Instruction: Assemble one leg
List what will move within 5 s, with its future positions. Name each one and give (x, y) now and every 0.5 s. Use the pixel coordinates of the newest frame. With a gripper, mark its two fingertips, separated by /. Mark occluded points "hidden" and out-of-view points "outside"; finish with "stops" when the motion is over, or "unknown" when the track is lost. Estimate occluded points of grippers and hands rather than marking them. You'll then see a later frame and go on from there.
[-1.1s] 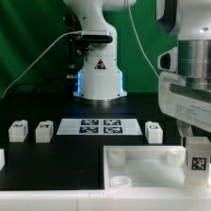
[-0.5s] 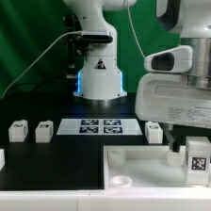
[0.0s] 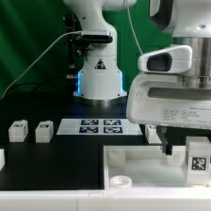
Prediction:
gripper: (173, 154)/outside (187, 154)/(206, 158) (188, 153)/(197, 161) (188, 152)/(195, 163) (183, 150)/outside (173, 153)/outside (180, 154)/outside (188, 154)/(206, 160) (197, 155)/(201, 163) (197, 152)/(203, 167) (191, 153)/outside

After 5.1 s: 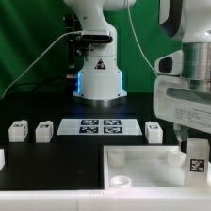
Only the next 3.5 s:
gripper: (189, 153)/outside (178, 156)/outside (190, 157)/outside (188, 156)/(201, 163) (193, 154)/(194, 162) (192, 153)/(194, 163) (197, 145)/(201, 160) (203, 132)/(209, 143)

